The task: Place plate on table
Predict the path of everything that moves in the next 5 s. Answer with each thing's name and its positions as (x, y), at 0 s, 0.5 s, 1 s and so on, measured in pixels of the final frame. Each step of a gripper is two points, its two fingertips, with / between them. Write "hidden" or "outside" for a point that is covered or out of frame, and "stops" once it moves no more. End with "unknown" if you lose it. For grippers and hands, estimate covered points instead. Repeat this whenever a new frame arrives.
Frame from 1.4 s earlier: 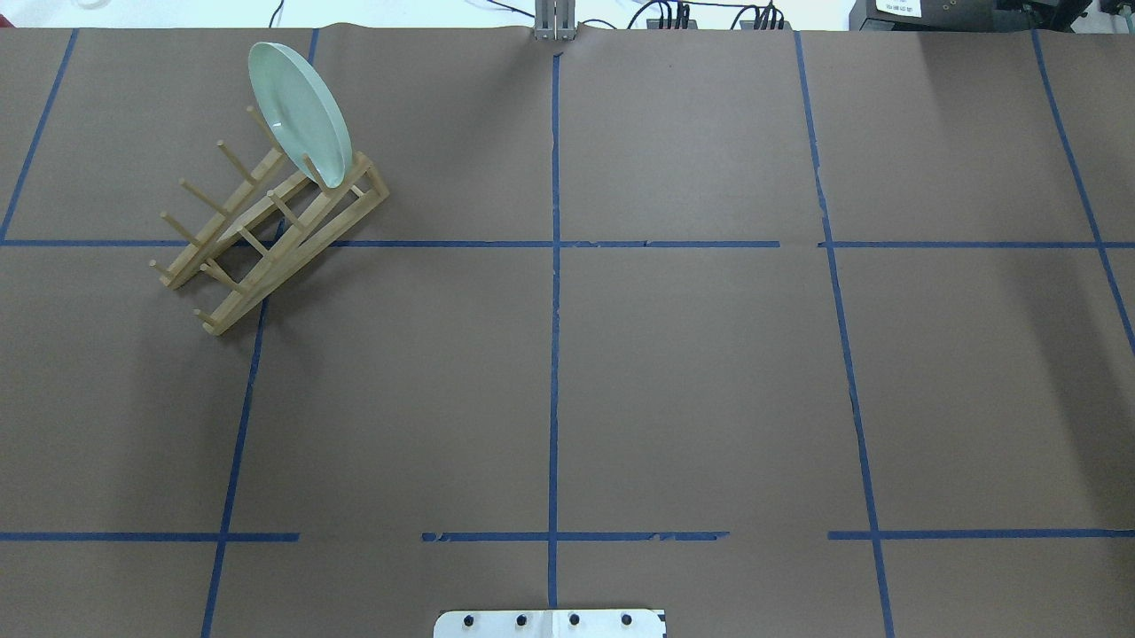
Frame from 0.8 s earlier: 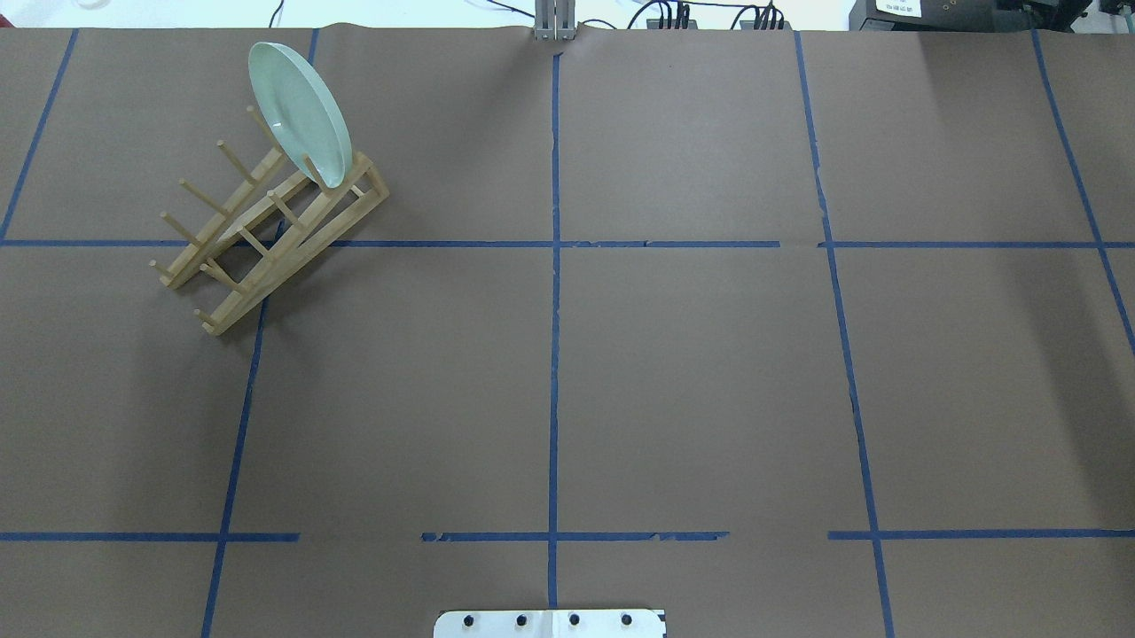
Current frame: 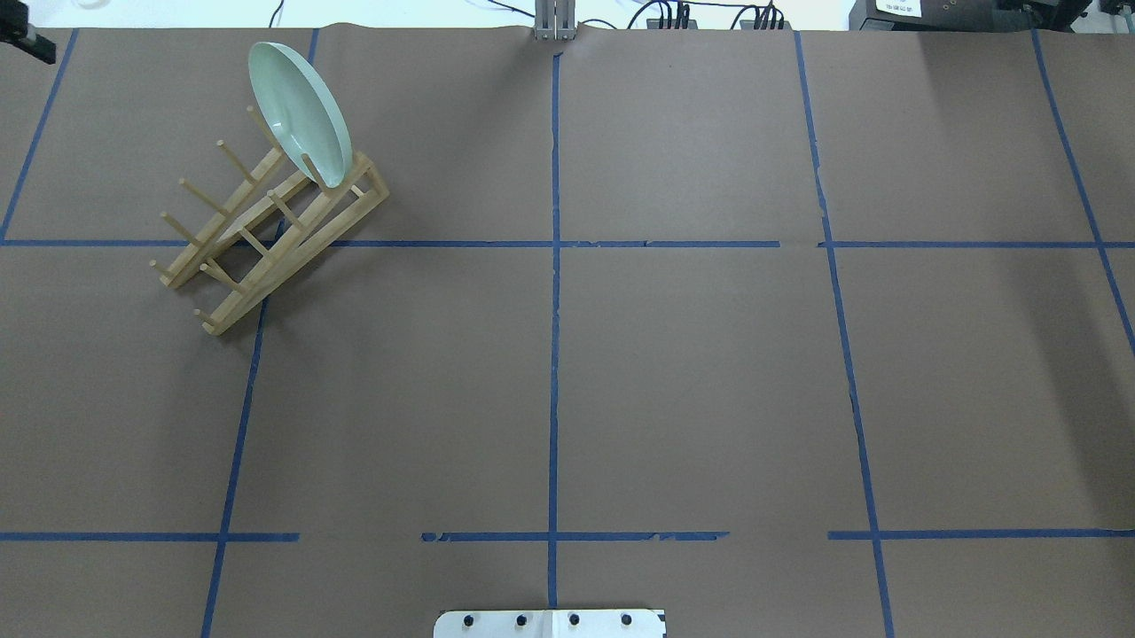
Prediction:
pale green plate: (300, 113) (300, 113) (300, 113) (300, 113) (300, 113) (300, 113) (300, 113) (297, 114) (289, 118) (278, 111) (264, 85)
robot's left gripper: (46, 80)/(116, 60) (190, 109)/(244, 72) (239, 83)/(268, 21) (279, 93)/(300, 32) (298, 81)/(310, 48) (308, 77)/(316, 55) (308, 70)/(312, 60) (305, 63)/(306, 62) (284, 72)/(285, 70) (264, 62)/(265, 61) (233, 5)/(233, 2)

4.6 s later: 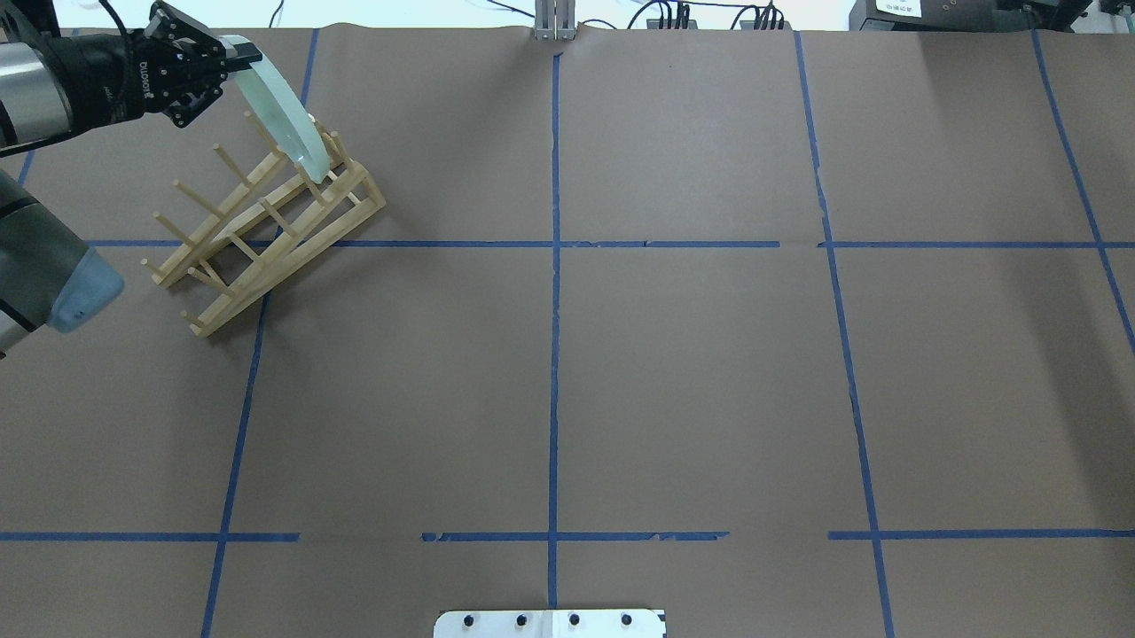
pale green plate: (275, 108) (261, 79) (274, 102) (292, 132) (357, 259) (397, 344) (403, 362) (417, 374) (410, 381) stops
robot's left gripper: (258, 54)/(258, 52) outside outside (287, 24)/(288, 22) (405, 212)/(407, 211) (466, 351)/(468, 351) (465, 379)/(467, 380) (445, 344)/(490, 358) (378, 231)/(459, 243) (128, 89)/(216, 90) outside

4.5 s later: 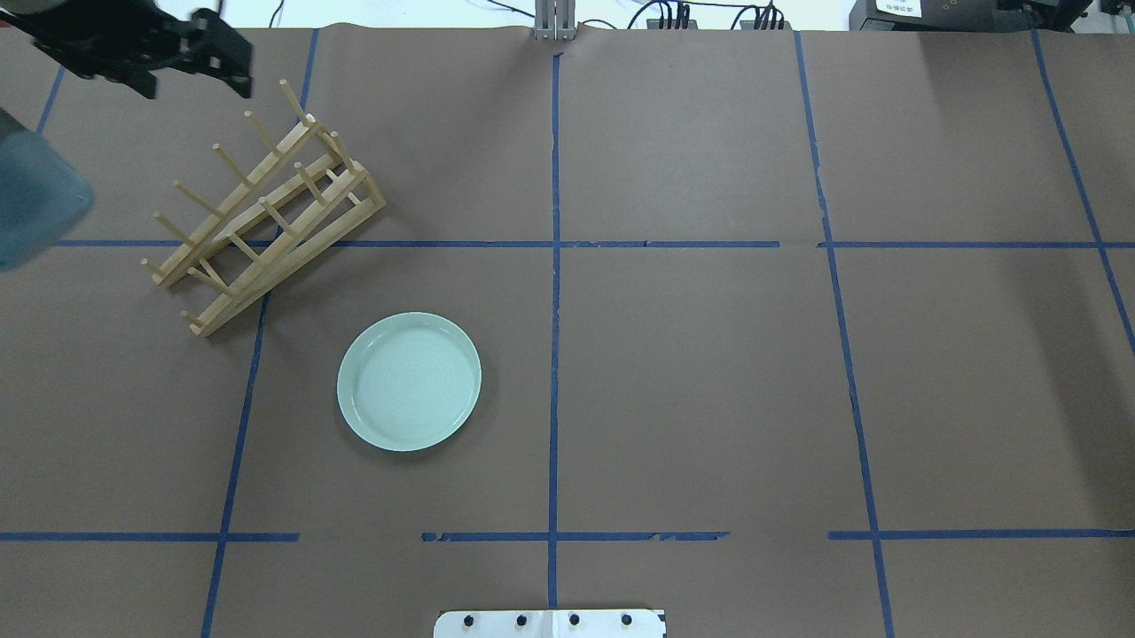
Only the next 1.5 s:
robot's left gripper: (151, 93)/(238, 93) outside outside outside

